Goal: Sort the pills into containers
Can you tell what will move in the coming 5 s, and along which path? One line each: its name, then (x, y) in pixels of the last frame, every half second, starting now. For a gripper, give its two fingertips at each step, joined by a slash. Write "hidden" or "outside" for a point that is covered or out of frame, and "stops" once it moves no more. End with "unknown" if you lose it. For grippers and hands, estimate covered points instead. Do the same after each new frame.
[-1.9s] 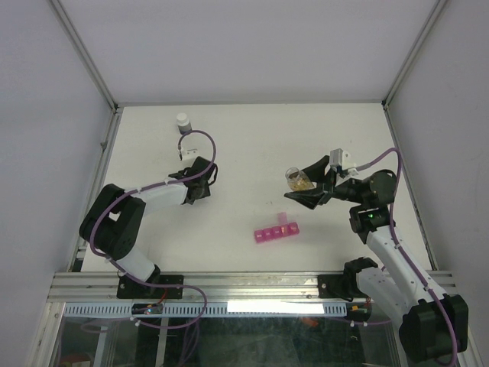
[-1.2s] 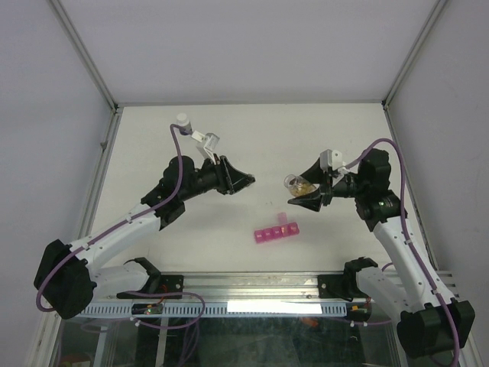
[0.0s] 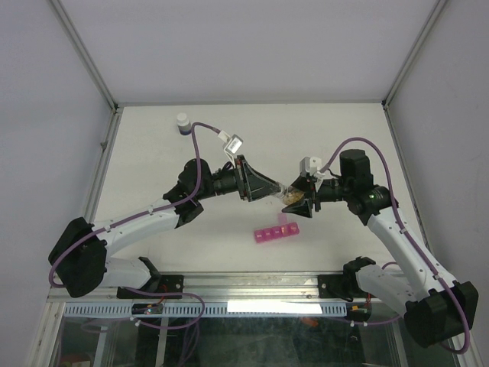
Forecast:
robot's left gripper: (278, 185)/(280, 188) (279, 182)/(283, 185) (280, 181)/(286, 185) (285, 187)/(288, 197) (287, 182)/(288, 210) (276, 173)/(282, 204) (255, 175)/(262, 196) (268, 176)/(280, 184) (275, 184)/(286, 191) (280, 186)/(287, 191) (283, 188)/(284, 200)

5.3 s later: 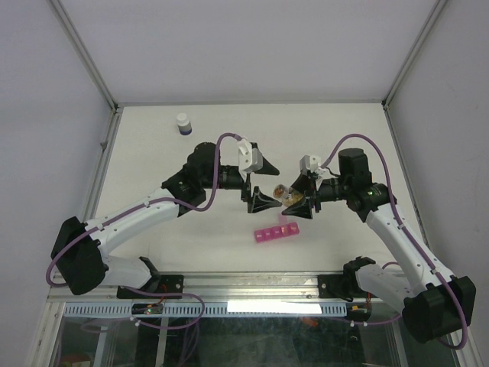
robot's left gripper: (280, 173)/(282, 203) (262, 193)/(266, 213) (267, 187)/(279, 202) (268, 183)/(281, 197) (275, 183)/(288, 191) (282, 189)/(288, 195) (282, 184)/(284, 215) (253, 181)/(262, 208) (268, 177)/(286, 189) (278, 186)/(289, 192) (284, 192)/(289, 202)

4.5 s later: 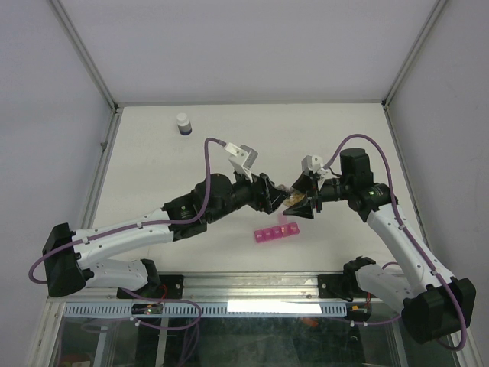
robot's left gripper: (275, 184)/(290, 192) (283, 189)/(290, 197) (284, 189)/(285, 224) (264, 187)/(273, 216) (276, 185)/(290, 197) (279, 190)/(289, 196) (284, 193)/(289, 203) (284, 187)/(283, 219) (267, 188)/(274, 219) (276, 185)/(289, 198) (280, 186)/(292, 194)

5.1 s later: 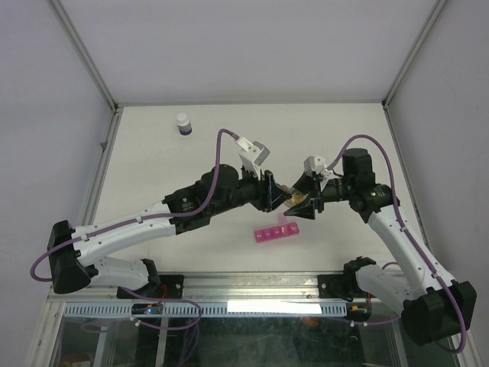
robot's left gripper: (283, 189)/(291, 195) (288, 193)/(292, 204) (288, 181)/(286, 216) (269, 179)/(276, 210) (267, 181)/(279, 195) (276, 187)/(291, 196) (284, 190)/(291, 199) (285, 179)/(285, 212) (274, 177)/(279, 209) (272, 188)/(282, 207) (277, 185)/(291, 196)

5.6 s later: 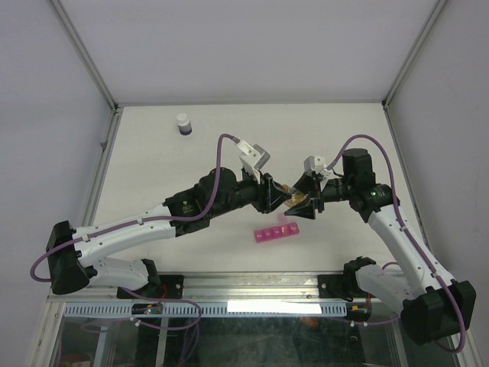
robot's left gripper: (284, 189)/(291, 195) (286, 191)/(289, 203) (280, 179)/(282, 211) (261, 188)/(269, 213) (274, 182)/(291, 197) (283, 188)/(291, 195) (285, 194)/(287, 207) (270, 183)/(272, 217) (261, 179)/(271, 197) (276, 186)/(289, 198) (283, 191)/(288, 198)

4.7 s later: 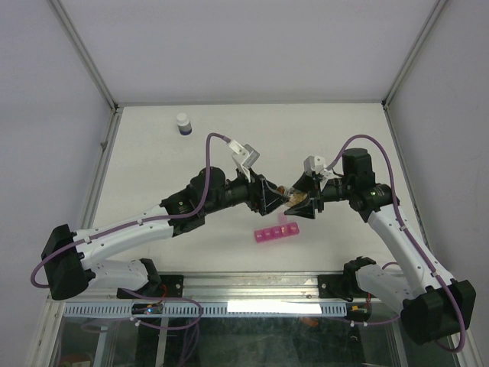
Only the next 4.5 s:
robot's left gripper: (277, 187)/(289, 198) (283, 192)/(288, 201) (290, 186)/(284, 217) (273, 185)/(275, 220) (271, 187)/(281, 201) (279, 186)/(289, 195) (276, 187)/(287, 195) (284, 191)/(288, 194) (286, 194)/(287, 205) (291, 181)/(290, 215)

